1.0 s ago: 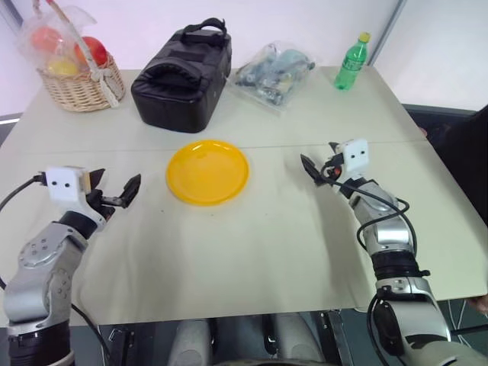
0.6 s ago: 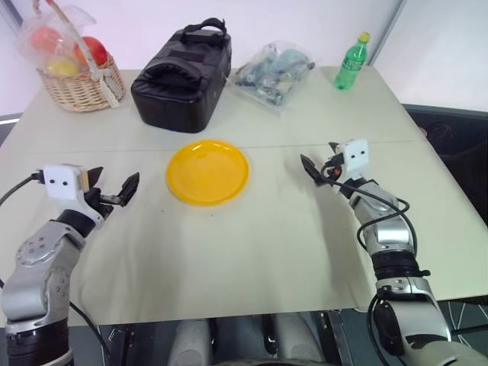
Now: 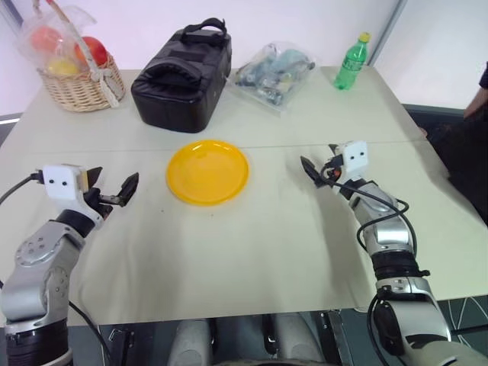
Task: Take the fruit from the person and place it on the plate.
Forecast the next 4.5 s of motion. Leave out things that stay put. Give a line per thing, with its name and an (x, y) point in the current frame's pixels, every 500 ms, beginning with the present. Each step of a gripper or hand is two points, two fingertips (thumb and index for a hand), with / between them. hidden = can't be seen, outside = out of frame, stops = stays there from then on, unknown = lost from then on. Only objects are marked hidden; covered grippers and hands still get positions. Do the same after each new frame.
red-yellow pomegranate: hidden (391, 54) (185, 92) (173, 112) (174, 110) (165, 108) (164, 104) (203, 149) (210, 157) (216, 153)
left gripper: (102, 167)/(138, 172) (102, 165)/(138, 170) (101, 165)/(138, 170) (100, 162)/(136, 169) (114, 96)/(152, 111) (150, 96)/(191, 114) (147, 97)/(187, 111) (192, 137)/(221, 154) (192, 137)/(220, 154) (162, 106)/(192, 126)
right gripper: (329, 144)/(300, 156) (329, 143)/(300, 156) (329, 143)/(300, 156) (286, 149)/(268, 173) (280, 143)/(261, 169) (276, 143)/(256, 167) (278, 141)/(257, 165) (275, 150)/(255, 176) (279, 157)/(257, 182) (290, 146)/(268, 170)
person's hand: outside (371, 50)/(371, 66) (186, 75)/(181, 86) (168, 95)/(177, 104) (169, 91)/(178, 102) (161, 86)/(175, 102) (184, 76)/(188, 108) (425, 127)/(432, 135) outside outside

